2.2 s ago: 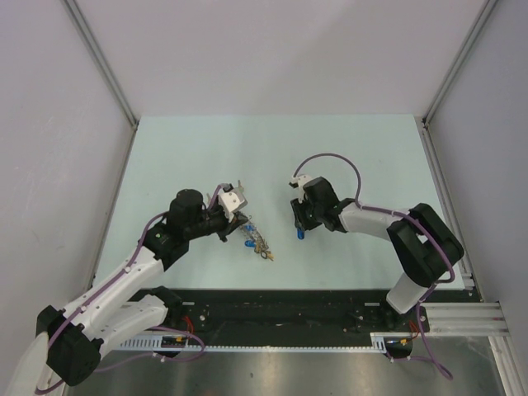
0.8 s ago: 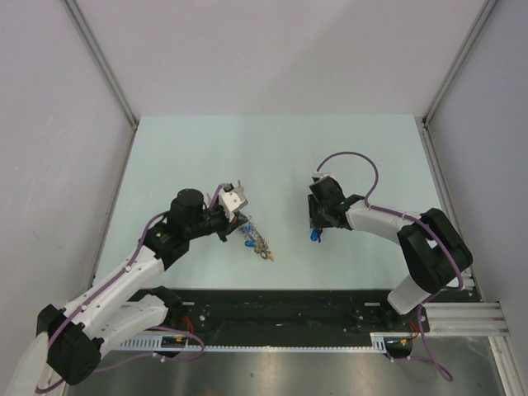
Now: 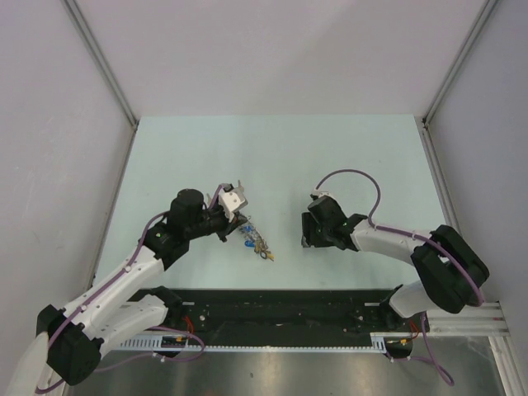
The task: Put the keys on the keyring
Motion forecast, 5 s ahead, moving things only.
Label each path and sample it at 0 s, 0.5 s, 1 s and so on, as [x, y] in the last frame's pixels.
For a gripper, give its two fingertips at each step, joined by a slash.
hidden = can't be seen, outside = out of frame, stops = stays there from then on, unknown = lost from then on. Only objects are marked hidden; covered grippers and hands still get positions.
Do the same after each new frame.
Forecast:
key with blue tag: hidden [313, 232] [315, 232] [316, 232] [315, 231] hidden [299, 225] stops
robot's right gripper: [303, 242]/[317, 241] [279, 227]/[293, 225] [308, 211]/[329, 211] [312, 233]/[331, 235] [302, 231]/[320, 231] [284, 234]/[301, 232] [305, 222]/[317, 220] [310, 235]/[317, 233] [307, 231]/[313, 229] [305, 228]/[310, 226] [304, 229]/[307, 228]

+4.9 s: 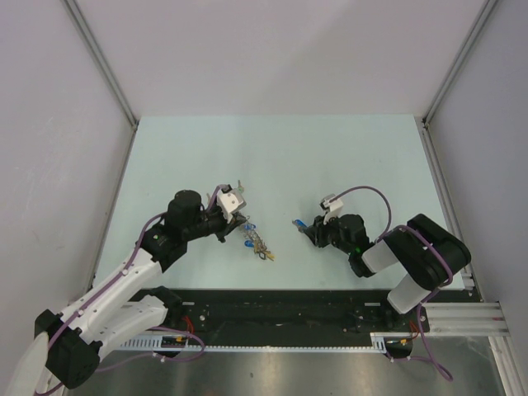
key with blue tag: [299, 225] [299, 225] [301, 228] [300, 231] [293, 225] [288, 224] [285, 225] [281, 223] stops
keyring with bunch of keys: [257, 241] [257, 241] [257, 241] [259, 241] [265, 242] [268, 240] stops
robot's left gripper: [245, 219]/[245, 219] [245, 219]/[245, 219] [245, 219]/[245, 219] [248, 221]/[248, 221] [258, 224]/[258, 224] [268, 222]/[268, 222] stops
robot's right gripper: [304, 229]/[308, 227] [304, 230]/[305, 229] [305, 233]/[305, 233] [299, 223]/[299, 223] [291, 214]/[291, 214] [291, 219]/[291, 219] [284, 221]/[284, 221] [281, 218]/[281, 218] stops

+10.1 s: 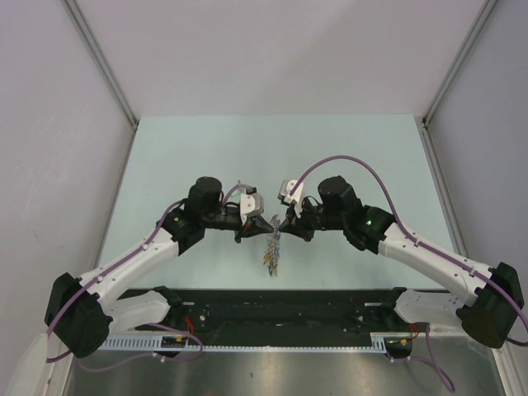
robot's right gripper: [279, 228]/[279, 228] [280, 229]/[280, 229] [280, 229]/[280, 229] [280, 229]/[280, 229] [279, 230]/[279, 230] [279, 232]/[279, 232] [276, 235]/[276, 235] [275, 235]/[275, 235] [274, 235]/[276, 228] [284, 224]/[287, 216] [288, 231]/[290, 226]

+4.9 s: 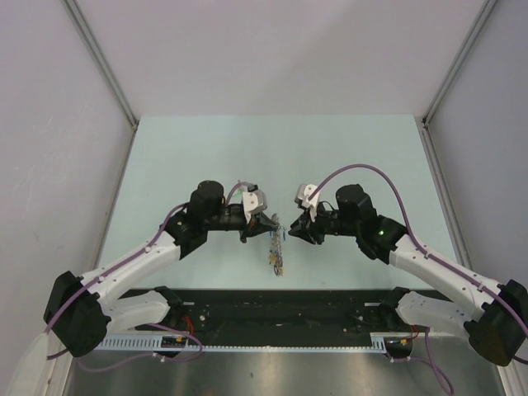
key with blue tag: [284, 233] [283, 233] [282, 233] [280, 235] [281, 236] [281, 237] [282, 236] [281, 235] [289, 240] [292, 243] [292, 243]
keyring with bunch of keys: [276, 246] [276, 246] [276, 246] [276, 248] [276, 249] [276, 250] [276, 248] [278, 250] [278, 254] [276, 258] [276, 259]
robot's left gripper: [278, 227]/[278, 227] [278, 227]/[278, 227] [278, 227]/[278, 227] [278, 230]/[278, 230] [278, 231]/[278, 231] [277, 230]/[277, 230] [277, 226]/[277, 226] [277, 221]/[277, 221] [265, 208]/[272, 219] [270, 209]/[271, 226] [281, 232]/[279, 242]
robot's right gripper: [289, 232]/[290, 227] [285, 229]/[285, 226] [284, 227]/[284, 227] [281, 229]/[281, 229] [282, 231]/[282, 231] [282, 232]/[282, 232] [282, 232]/[282, 232] [280, 228]/[280, 228] [281, 233]/[281, 233] [285, 238]/[285, 238] [285, 239]/[285, 239]

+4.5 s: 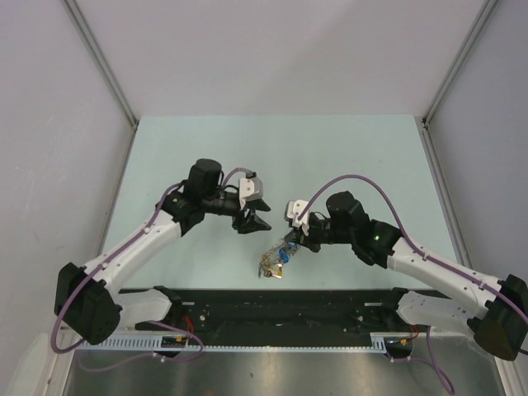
key with blue tag: [292, 243] [292, 243] [292, 244] [292, 244] [290, 243] [286, 240] [281, 235] [276, 239] [273, 246] stops
robot's left gripper: [270, 211]/[271, 227] [281, 232]/[280, 241] [283, 238]/[282, 243] [284, 240]/[283, 243] [285, 241]/[285, 241] [280, 230]/[280, 230] [275, 225]/[275, 225] [266, 216]/[270, 222] [265, 204]/[271, 224] [278, 227]/[277, 238] [280, 234]/[279, 241]

